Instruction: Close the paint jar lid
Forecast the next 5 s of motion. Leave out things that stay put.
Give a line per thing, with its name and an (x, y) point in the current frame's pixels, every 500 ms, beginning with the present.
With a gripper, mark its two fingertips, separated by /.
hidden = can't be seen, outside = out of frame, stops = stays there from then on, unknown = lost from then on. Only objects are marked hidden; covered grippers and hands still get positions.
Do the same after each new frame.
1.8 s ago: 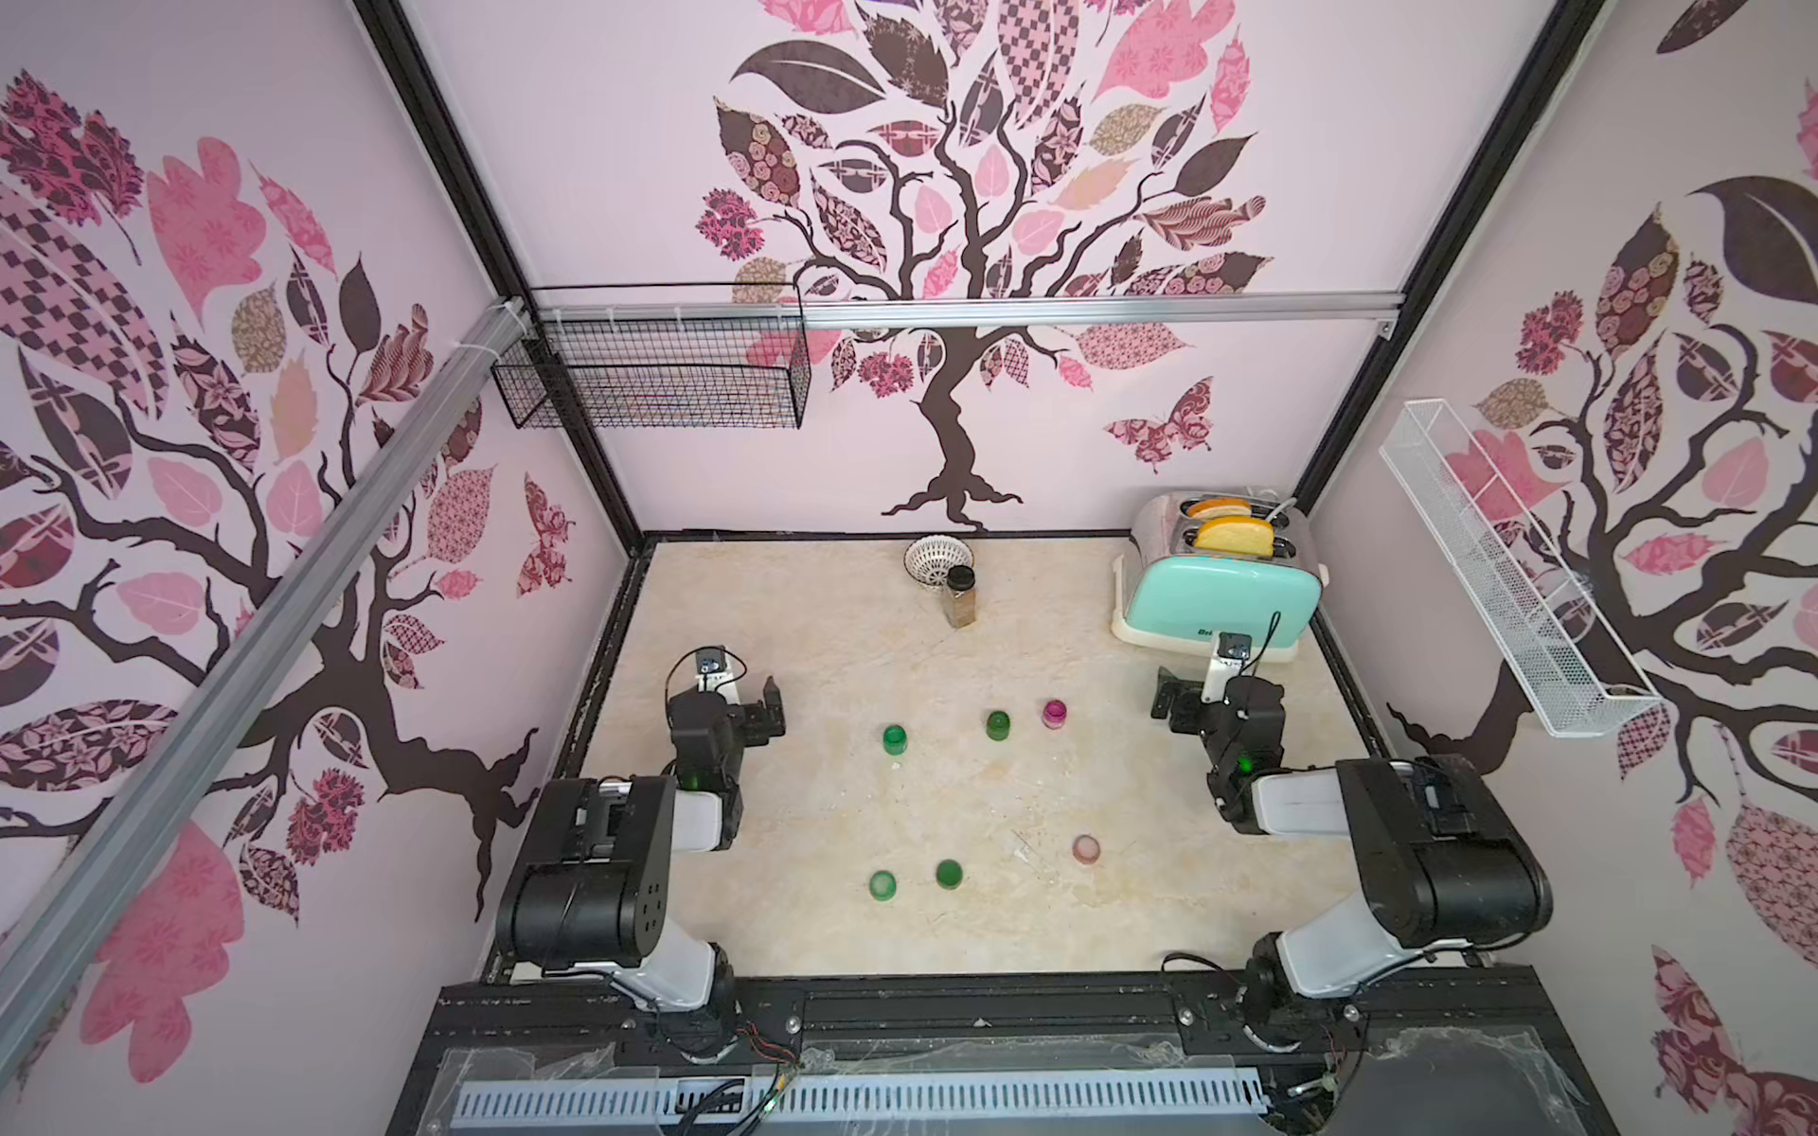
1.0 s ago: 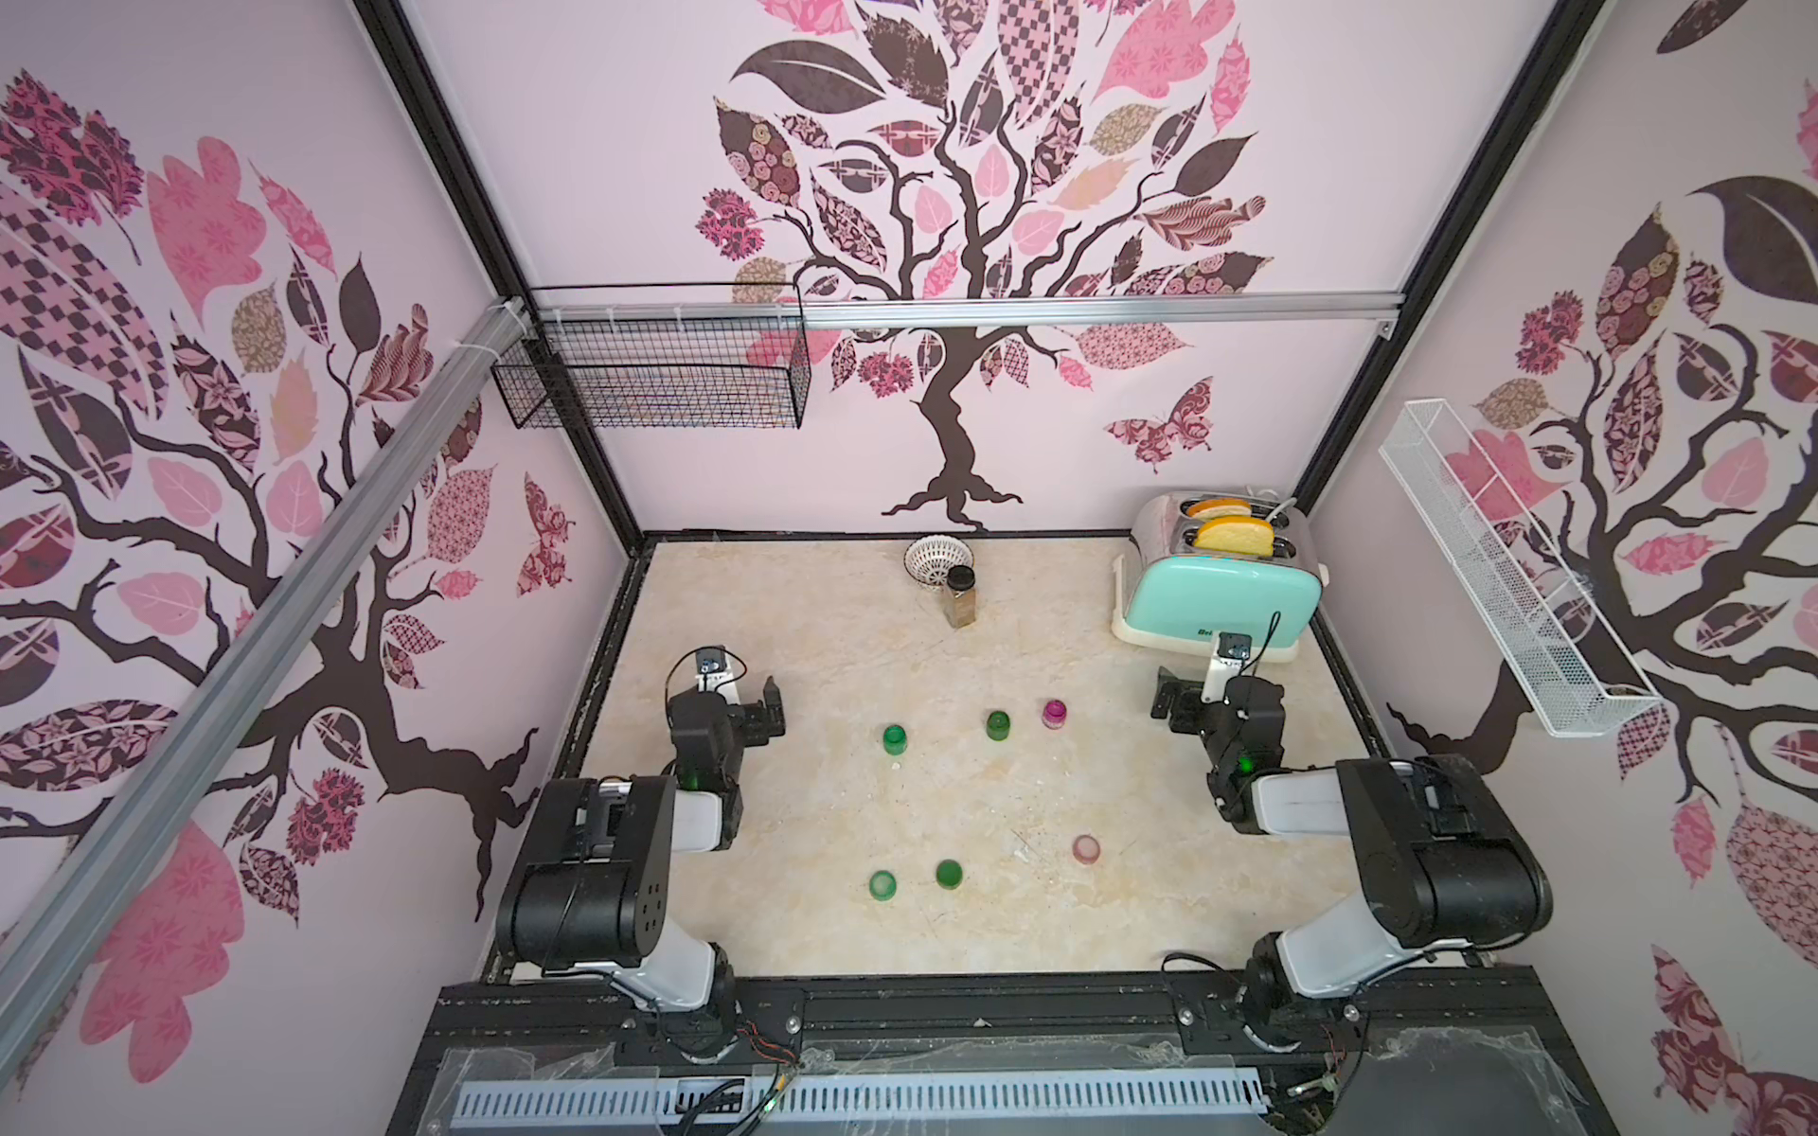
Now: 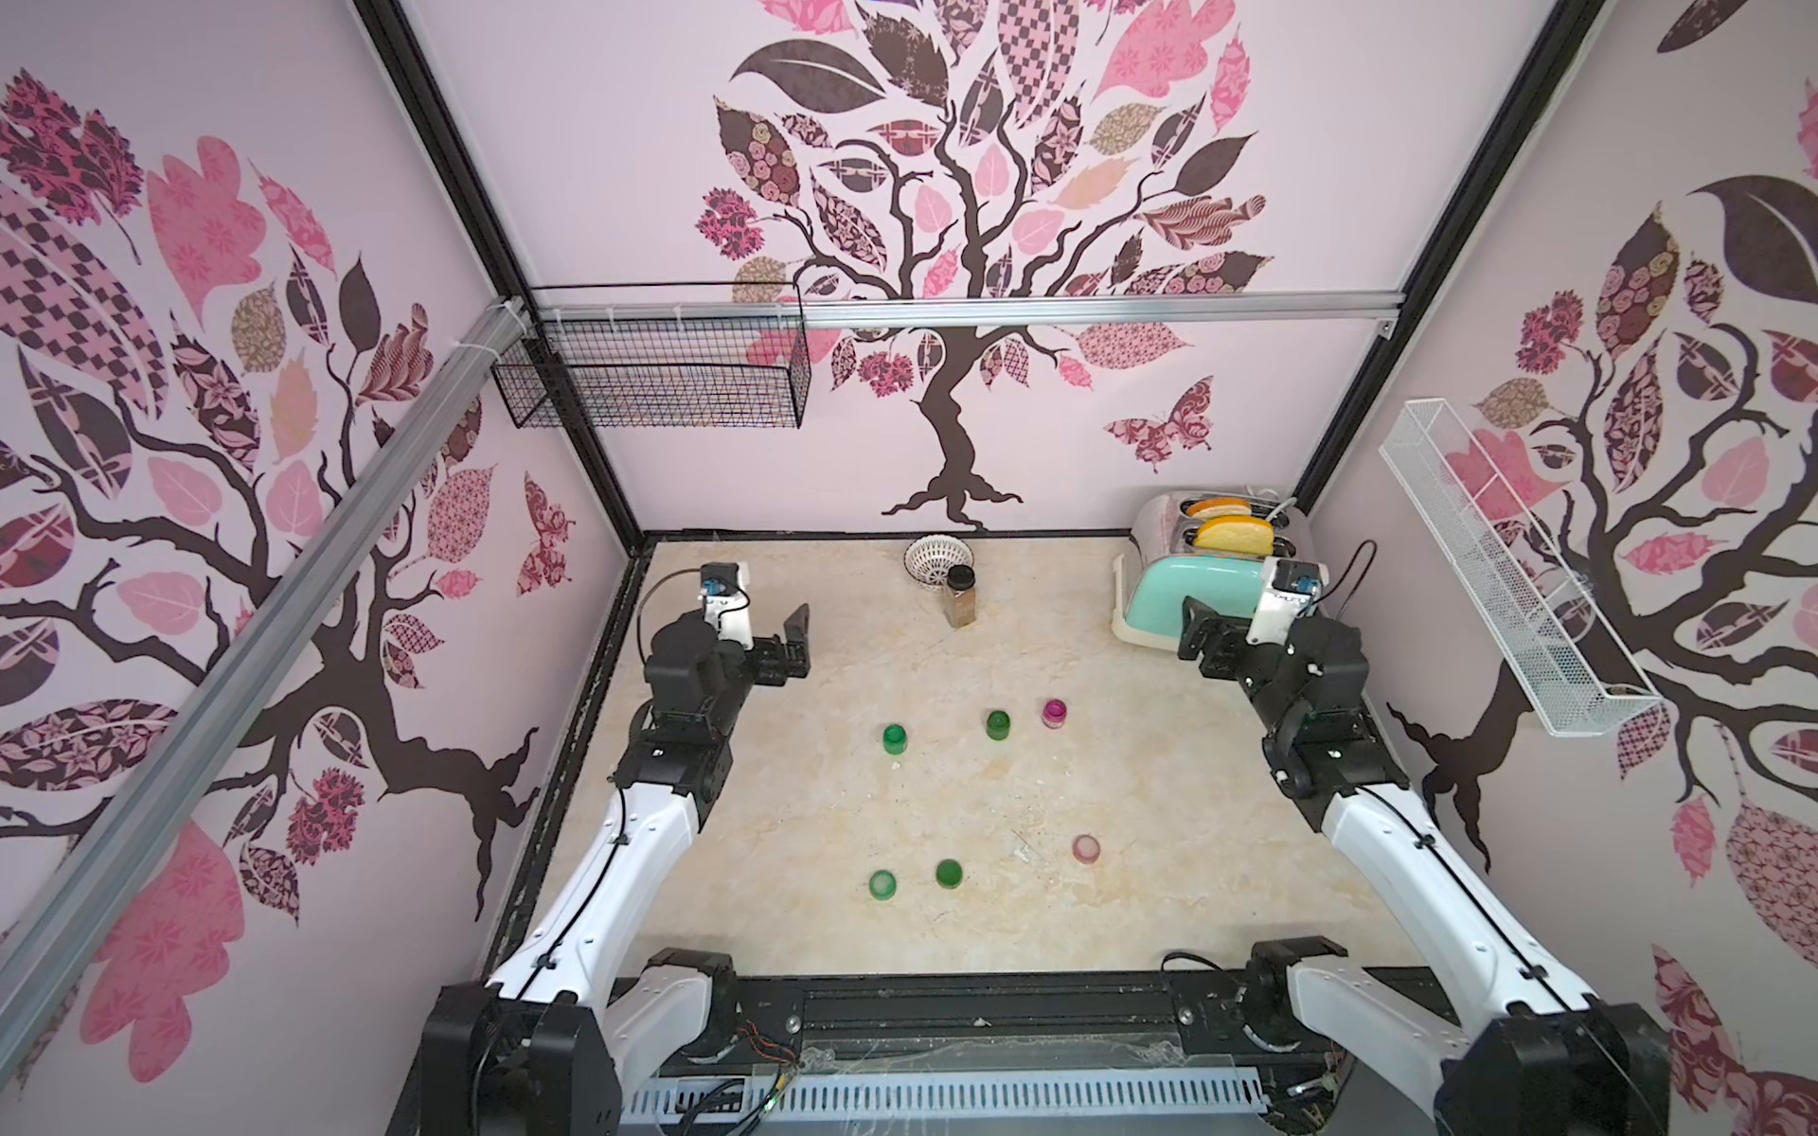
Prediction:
robot's left gripper: (732, 602)/(805, 607) (768, 631)/(837, 640) (693, 650)/(767, 633) (687, 657)/(759, 633) (688, 646)/(759, 624) (692, 642)/(763, 622) (696, 641)/(768, 622) (767, 638)/(830, 645) (888, 655)/(931, 720) (919, 673)/(954, 735) (923, 676)/(951, 725)
robot's right gripper: (1183, 601)/(1251, 608) (1006, 677)/(1062, 649) (904, 730)/(956, 698) (893, 736)/(938, 713) (874, 743)/(911, 724) (879, 751)/(906, 737) (882, 745)/(901, 736) (941, 667)/(961, 661) (965, 679)/(985, 672) (951, 696)/(971, 690) (923, 706)/(943, 700)

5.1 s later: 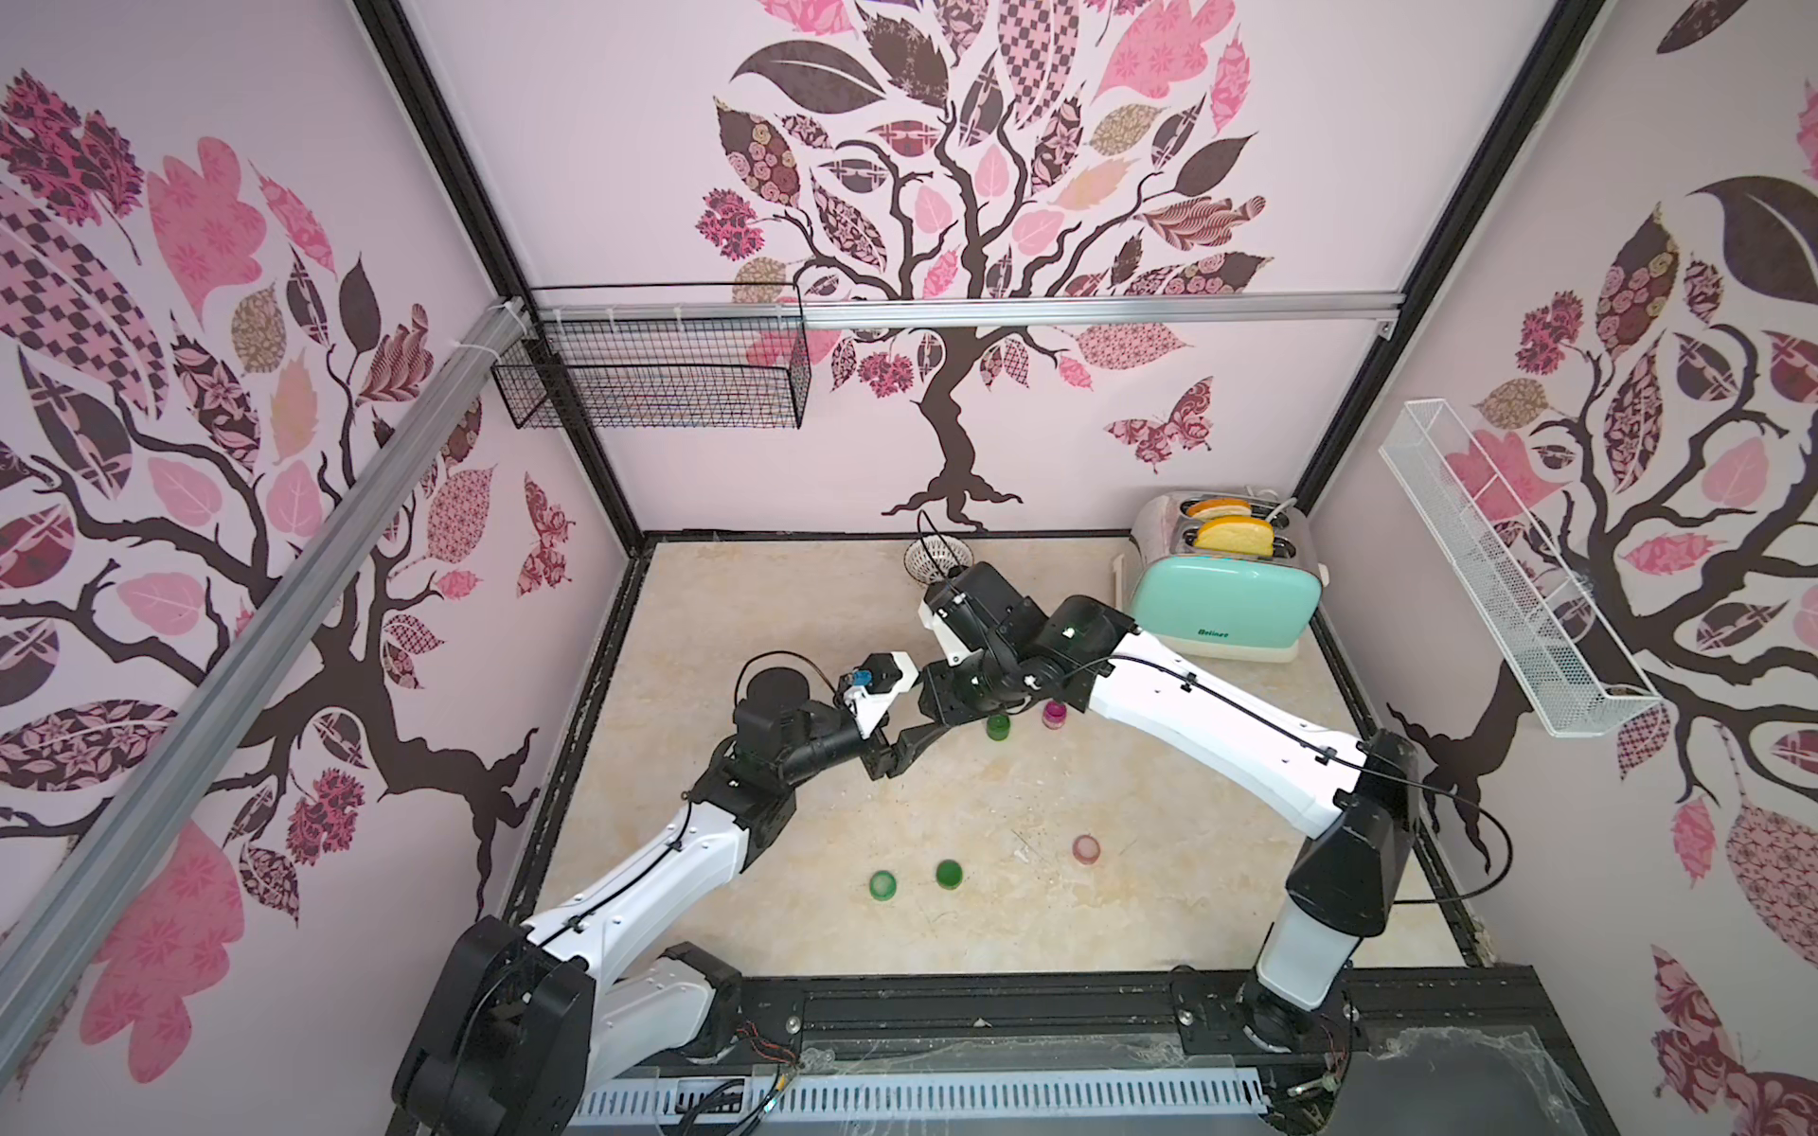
green paint jar: hidden hidden hidden hidden hidden hidden hidden (909, 671) (861, 637) (837, 625) (833, 624)
robot's left gripper: (925, 676)/(951, 720) (928, 683)/(948, 717) (929, 689)/(944, 713) (927, 686)/(943, 711) (923, 683)/(939, 707) (923, 686)/(937, 707) (924, 677)/(938, 699) (911, 669)/(927, 690) (857, 633)/(876, 648) (824, 620)/(844, 632) (819, 619)/(840, 630)
robot's right gripper: (922, 706)/(942, 701) (918, 705)/(939, 700) (918, 703)/(938, 699) (916, 701)/(937, 698) (911, 699)/(931, 695) (908, 700)/(931, 697) (912, 676)/(954, 670) (950, 689)/(1017, 670) (911, 808)/(962, 765) (886, 892)/(921, 842) (871, 906)/(899, 860)

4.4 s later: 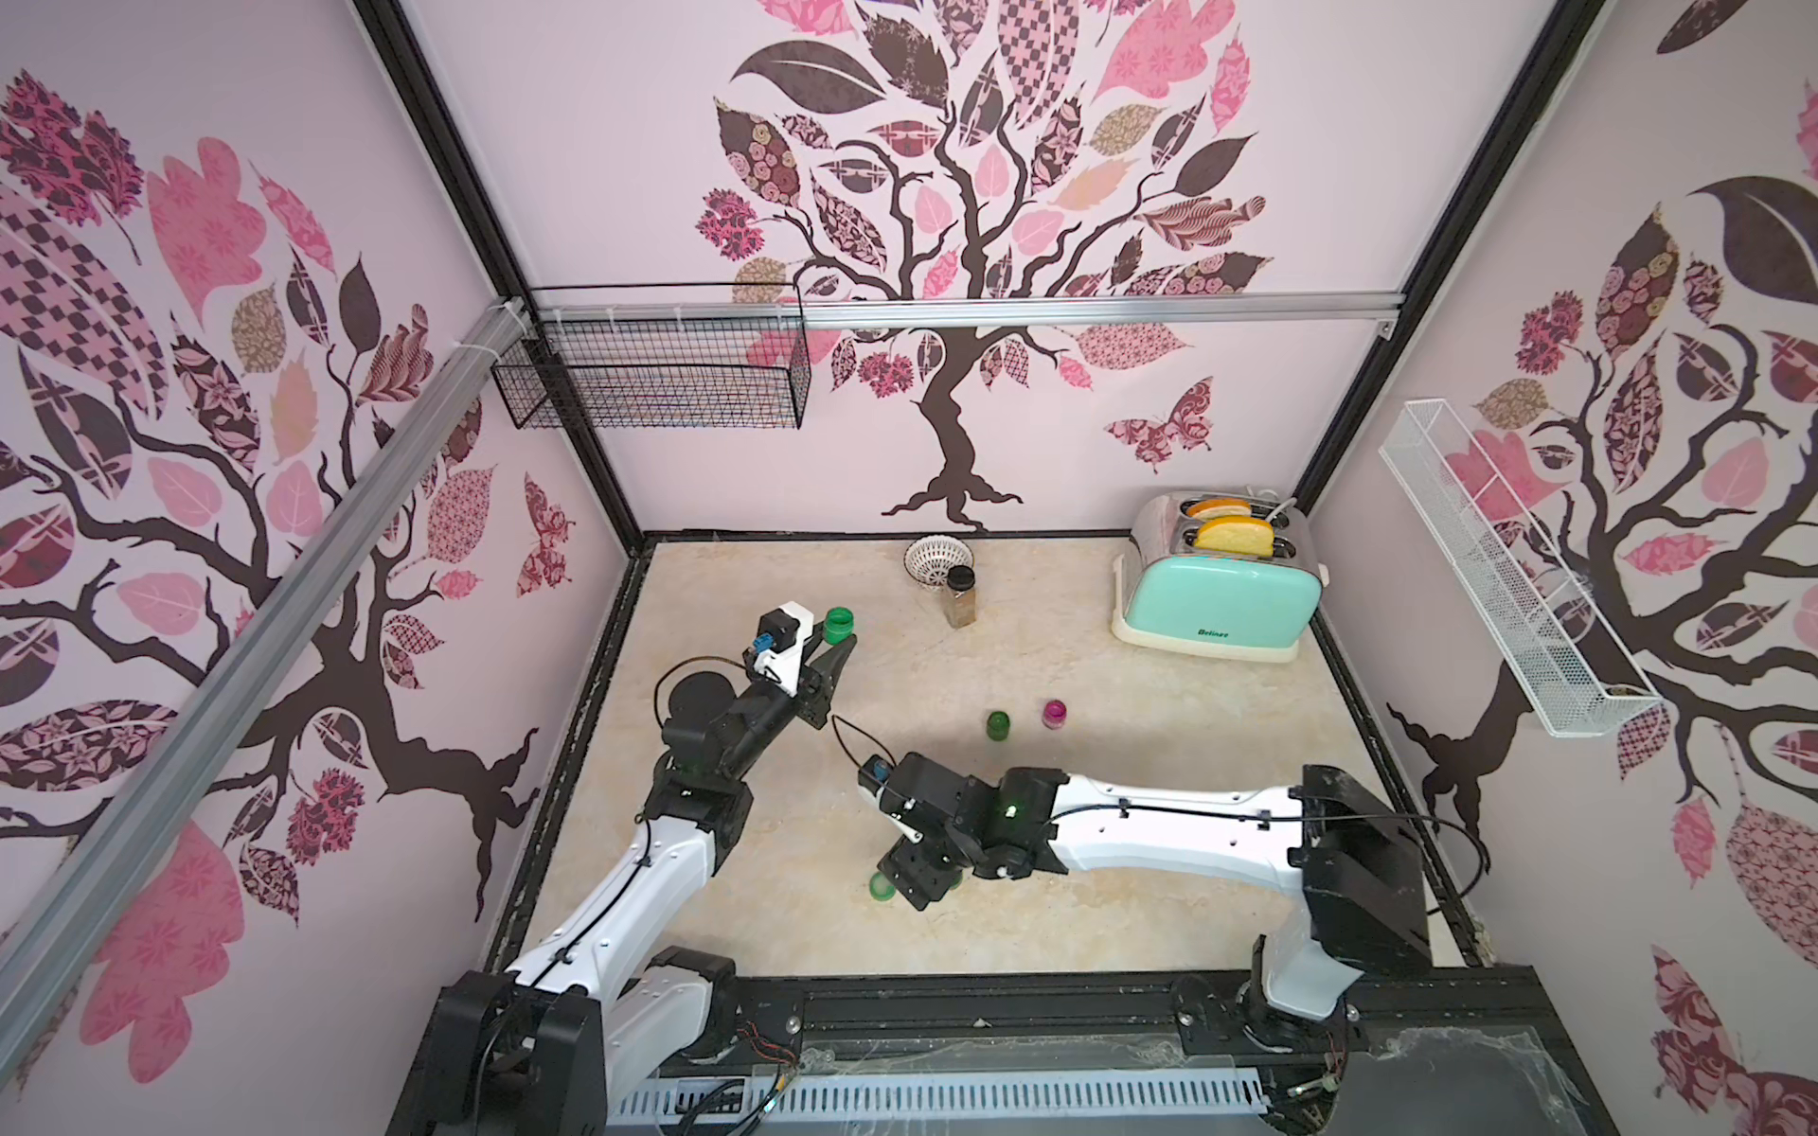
green paint jar: (838, 625) (834, 624) (830, 623) (827, 622) (827, 622) (828, 623) (833, 627) (850, 638) (876, 659) (902, 682) (917, 698)
light green jar lid: (883, 883) hidden hidden hidden hidden hidden hidden (937, 770) (938, 751) (939, 720) (938, 702)
robot's left gripper: (832, 623)/(852, 635) (820, 619)/(840, 631) (819, 619)/(840, 630) (819, 619)/(840, 631) (820, 620)/(841, 632) (822, 622)/(842, 634) (826, 624)/(846, 637) (841, 632)/(859, 646) (895, 668)/(909, 688) (915, 688)/(925, 710) (918, 693)/(927, 716)
robot's right gripper: (887, 877)/(925, 827) (875, 908)/(906, 859) (875, 906)/(898, 869) (876, 901)/(896, 870) (877, 896)/(893, 870) (876, 893)/(889, 872) (879, 880)/(893, 859) (912, 812)/(928, 794) (948, 746)/(966, 730) (939, 698)/(957, 685) (921, 704)/(939, 691)

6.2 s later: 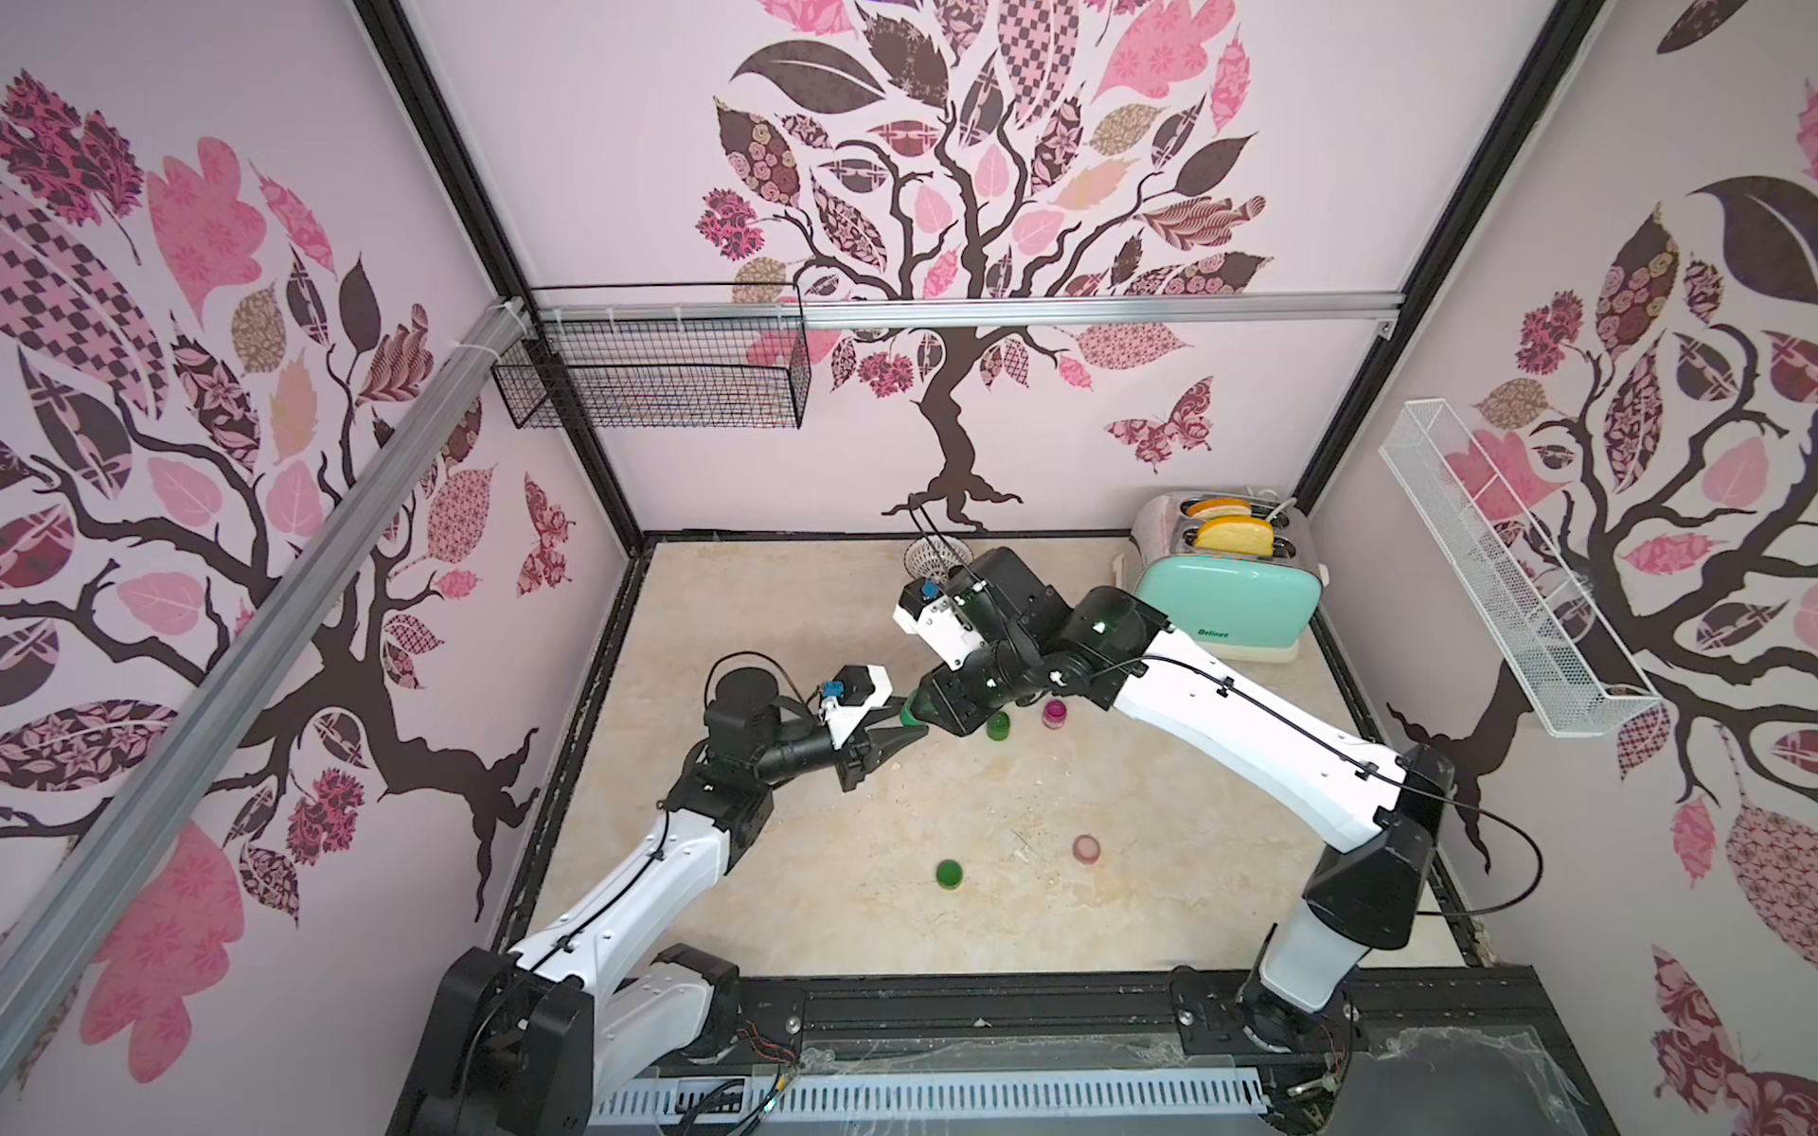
robot's right gripper: (914, 714)/(930, 700) (910, 713)/(932, 704) (904, 718)/(937, 704) (909, 704)/(971, 669) (953, 709)/(986, 657) (952, 743)/(954, 676) (944, 742)/(943, 693) (944, 734)/(943, 700) (942, 735)/(942, 708) (934, 730)/(937, 713) (918, 724)/(927, 702)

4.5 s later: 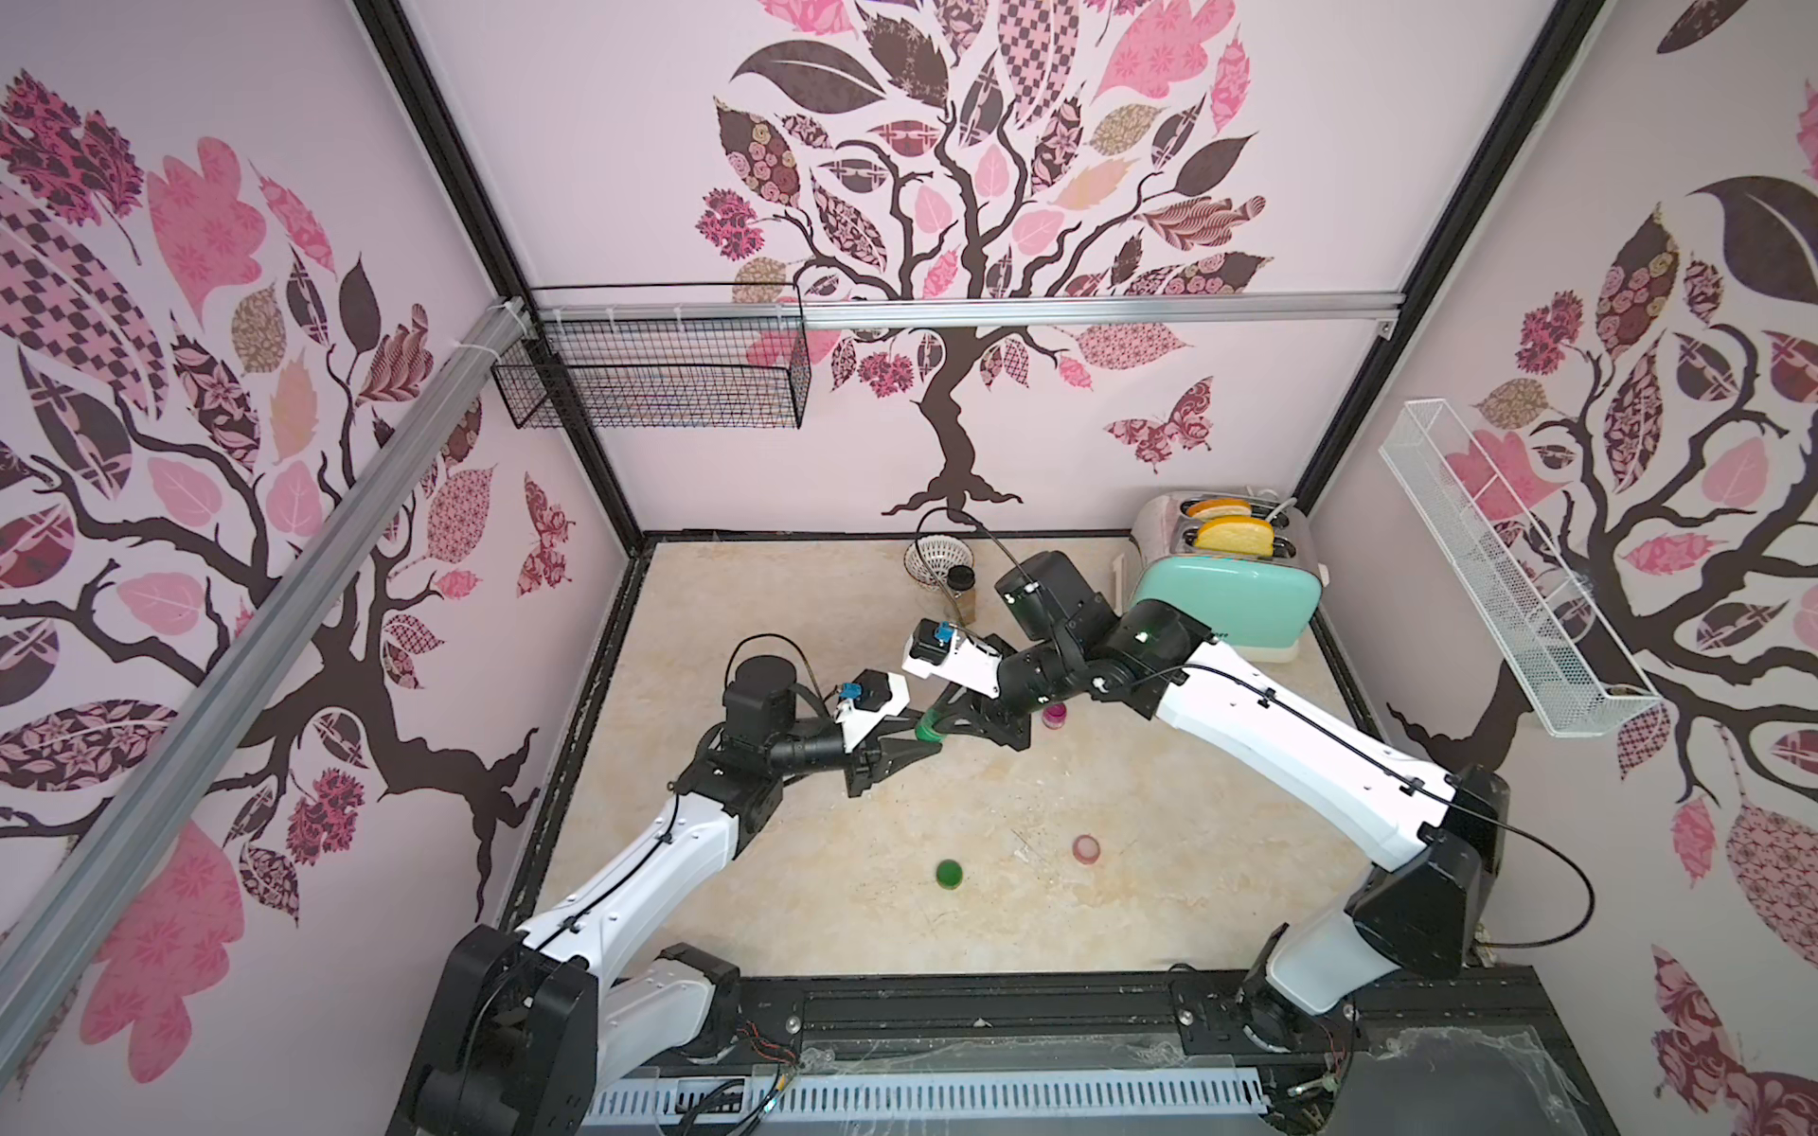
robot's right gripper: (934, 730)/(937, 713) (918, 724)/(927, 702) (944, 729)/(958, 668) (959, 760)/(957, 696) (952, 762)/(948, 714) (951, 756)/(948, 729) (940, 746)/(943, 722) (916, 723)/(931, 707) (905, 717)/(925, 711) (901, 709)/(935, 696) (959, 689)/(990, 648)

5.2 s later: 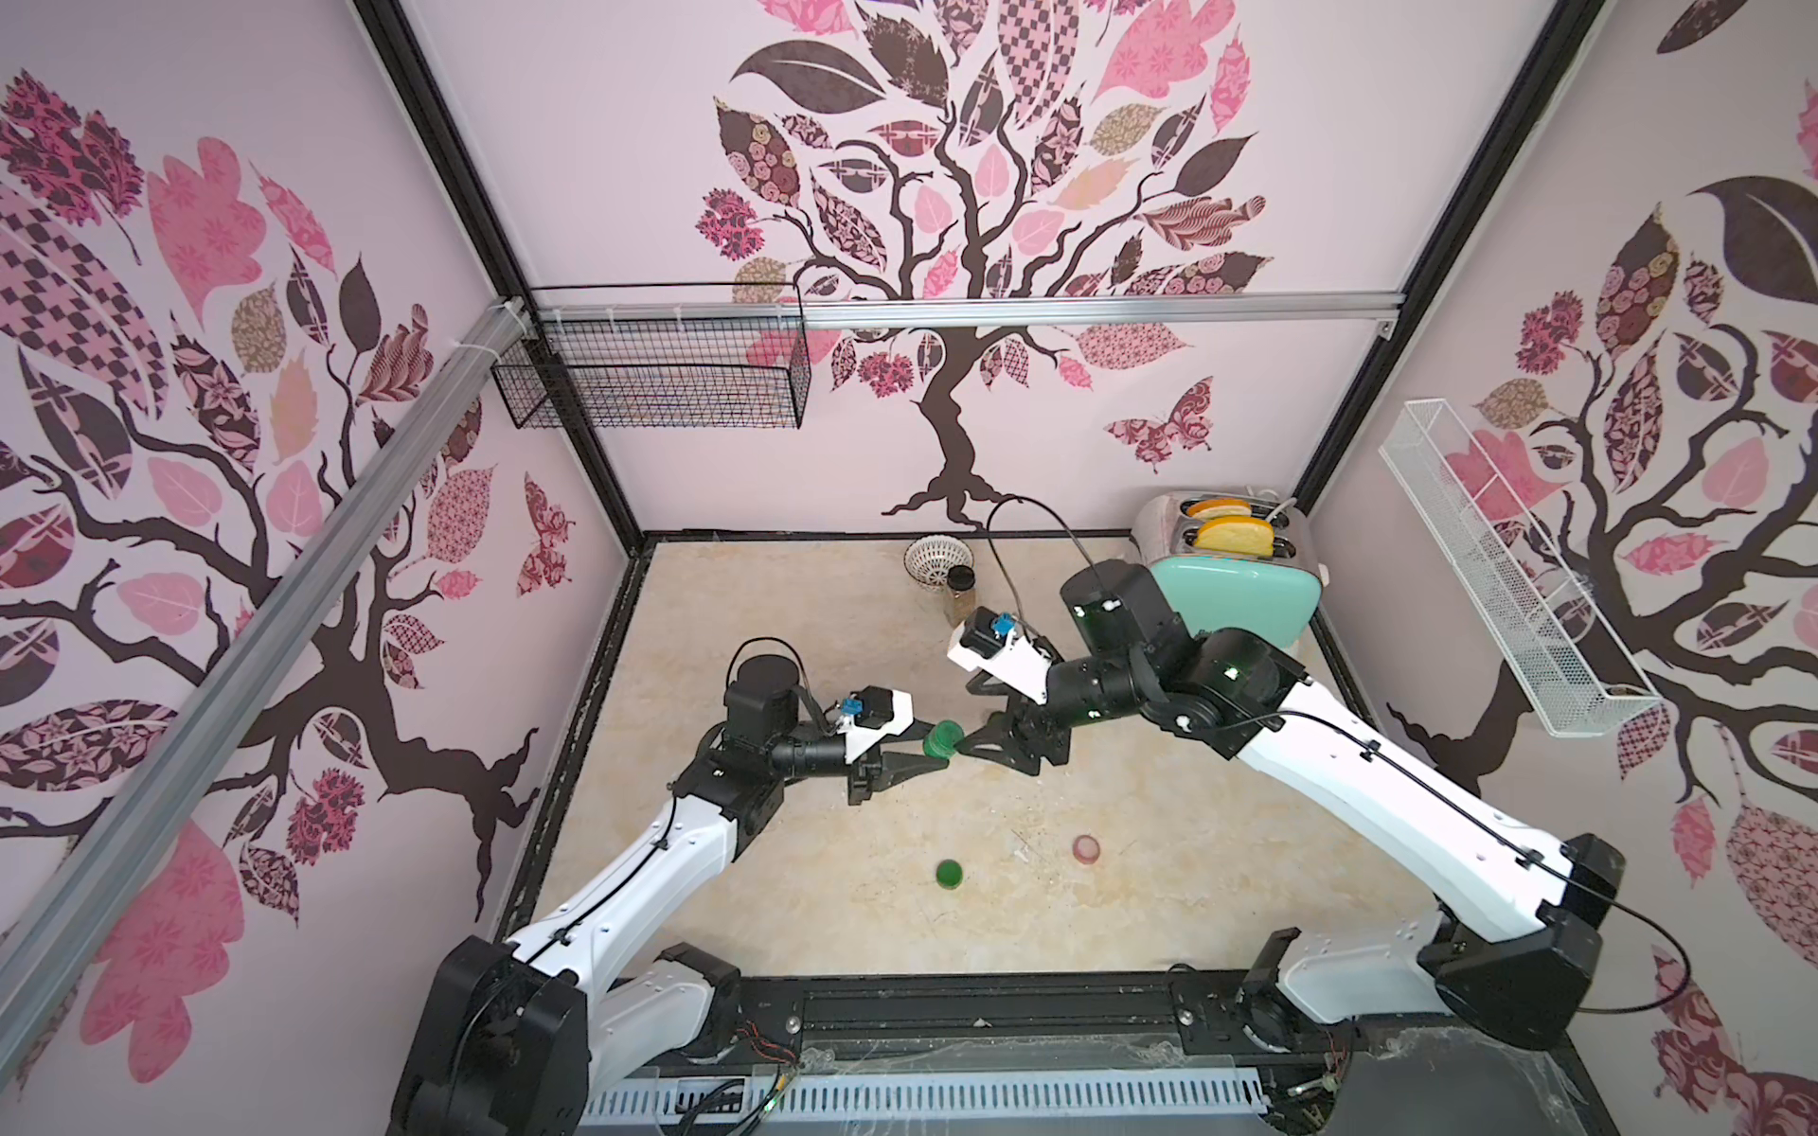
robot's right gripper: (959, 747)/(970, 691) (953, 774)/(950, 719) (947, 770)/(944, 738) (944, 775)/(943, 734) (959, 783)/(956, 716) (954, 775)/(950, 725) (947, 755)/(946, 728) (941, 751)/(943, 733) (945, 751)/(950, 698) (946, 751)/(947, 709) (948, 757)/(949, 717)

